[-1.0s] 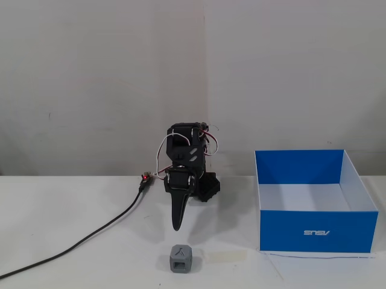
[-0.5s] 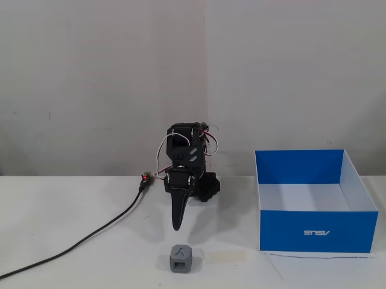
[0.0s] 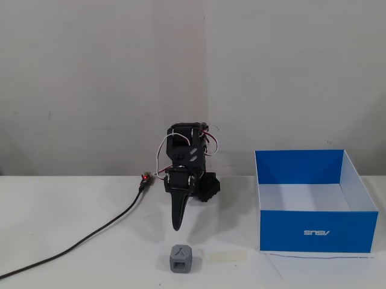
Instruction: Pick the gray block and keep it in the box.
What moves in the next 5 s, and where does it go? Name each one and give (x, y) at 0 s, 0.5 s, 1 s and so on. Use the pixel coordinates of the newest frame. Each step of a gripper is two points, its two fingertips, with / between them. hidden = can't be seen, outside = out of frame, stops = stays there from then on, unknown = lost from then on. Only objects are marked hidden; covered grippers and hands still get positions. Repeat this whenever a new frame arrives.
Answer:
gripper: (180, 231)/(180, 231) (180, 231)/(180, 231) (180, 231)/(180, 231) (177, 231)/(177, 231) (183, 222)/(183, 222) (184, 220)/(184, 220) (183, 227)/(179, 233) (184, 235)/(176, 248) (188, 244)/(179, 260) (191, 250)/(184, 266) (190, 256)/(185, 266)

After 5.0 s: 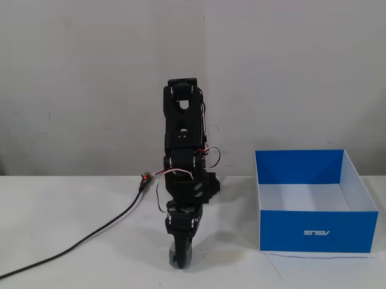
gray block: (180, 255) (181, 252) (213, 226) (277, 178) (306, 161) (335, 210) stops
gripper: (190, 256)/(185, 266) (190, 253)/(185, 262) (220, 230)/(220, 237) (279, 185)/(288, 186) (303, 168)/(316, 167) (297, 174)/(306, 174) (240, 192)/(240, 192) (169, 217)/(169, 217) (164, 217)/(164, 217) (173, 230)/(173, 230) (175, 232)/(175, 232)

